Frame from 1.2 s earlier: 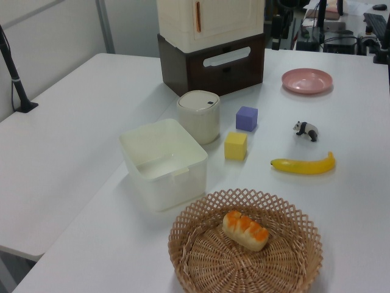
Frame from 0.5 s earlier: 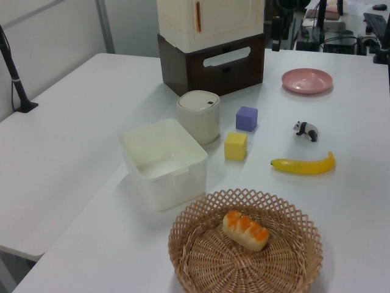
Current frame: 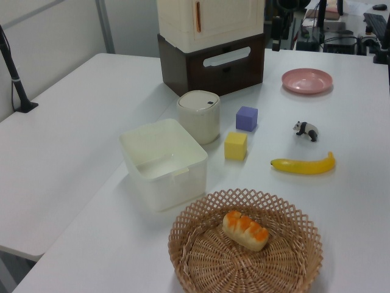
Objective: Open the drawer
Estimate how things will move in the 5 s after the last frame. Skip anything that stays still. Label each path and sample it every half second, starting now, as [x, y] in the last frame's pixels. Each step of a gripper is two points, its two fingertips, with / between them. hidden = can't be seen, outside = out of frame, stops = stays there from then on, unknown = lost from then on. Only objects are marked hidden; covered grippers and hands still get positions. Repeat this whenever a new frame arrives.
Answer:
black robot gripper: [275, 51]/[284, 39] [273, 52]/[282, 41] [266, 59]/[276, 47] [267, 55]/[277, 43] [270, 52]/[280, 40] [271, 57]/[281, 44] [272, 60]/[281, 47] [271, 60]/[278, 49] [261, 61]/[267, 51] [246, 68]/[245, 53] [232, 71]/[231, 53]

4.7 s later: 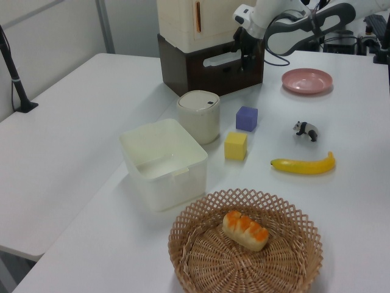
dark brown drawer with white handle: [226, 57] [226, 57] [226, 57] [227, 58] [229, 59] [233, 62] [236, 65] stops
black robot gripper: [242, 72]/[234, 52] [227, 71]/[229, 54] [227, 71]/[229, 57] [231, 64]/[231, 58] [235, 66]/[235, 60] [244, 70]/[243, 64] [251, 76]/[249, 69] [255, 84]/[251, 67] [259, 84]/[260, 66] [266, 72]/[272, 59] [270, 63]/[278, 51]

